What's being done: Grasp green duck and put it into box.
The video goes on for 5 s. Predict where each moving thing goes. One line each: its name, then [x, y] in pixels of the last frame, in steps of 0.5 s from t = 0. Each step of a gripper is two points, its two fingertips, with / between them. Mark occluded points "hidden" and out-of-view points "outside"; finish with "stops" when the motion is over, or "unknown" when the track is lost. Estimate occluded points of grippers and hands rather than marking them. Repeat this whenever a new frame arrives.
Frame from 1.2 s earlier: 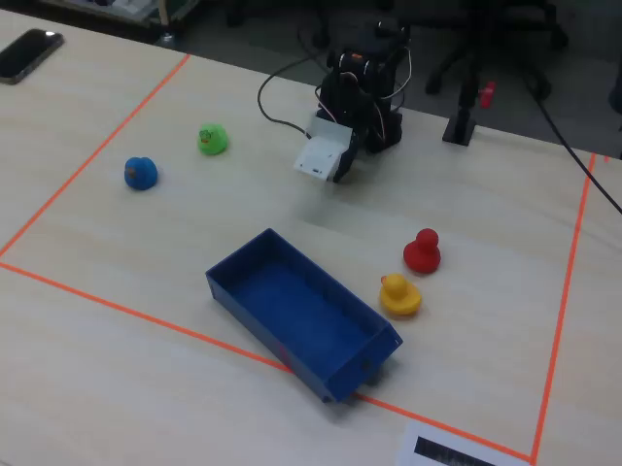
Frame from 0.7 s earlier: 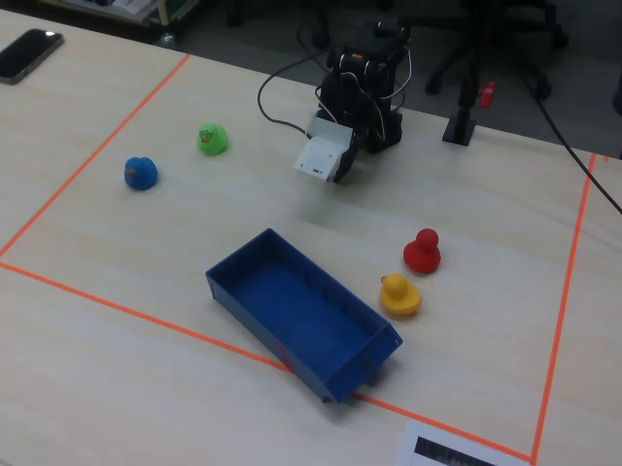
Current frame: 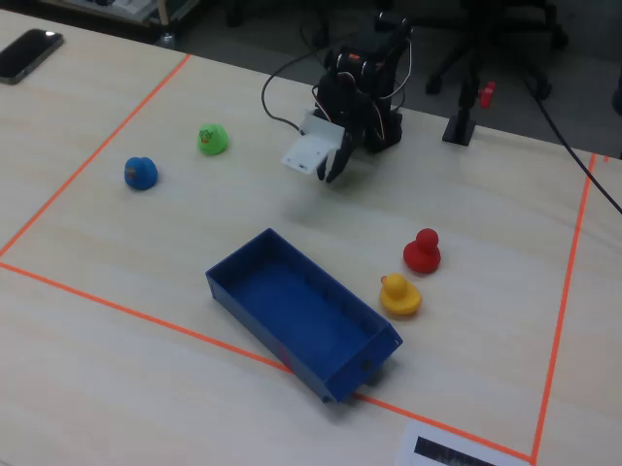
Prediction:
green rubber duck: [213, 140] [213, 140] [213, 140] [213, 140] [213, 140] [213, 140] [213, 140] [213, 138] [237, 164] [267, 196] [297, 228]
gripper: [325, 181]/[325, 181] [225, 114]/[225, 114] [193, 85]/[193, 85] [205, 106]/[194, 133] [211, 118]/[202, 149] [209, 127]/[199, 157] [213, 132]/[205, 164] [214, 137]/[209, 154] [209, 135]/[208, 138] [270, 138]/[271, 141] [306, 228]/[308, 230]

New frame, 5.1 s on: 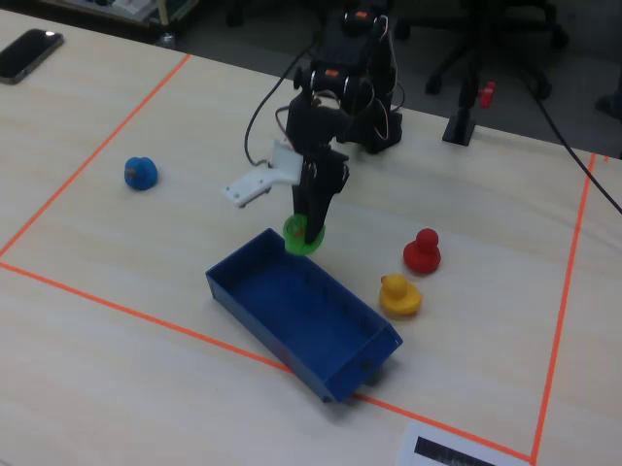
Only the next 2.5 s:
green rubber duck: [303, 235] [270, 301] [270, 317] stops
gripper: [300, 245]/[303, 247] [268, 270]/[283, 287] [284, 168]/[284, 168] [316, 169]/[316, 169] [332, 182]/[332, 182] [331, 182]/[333, 183]

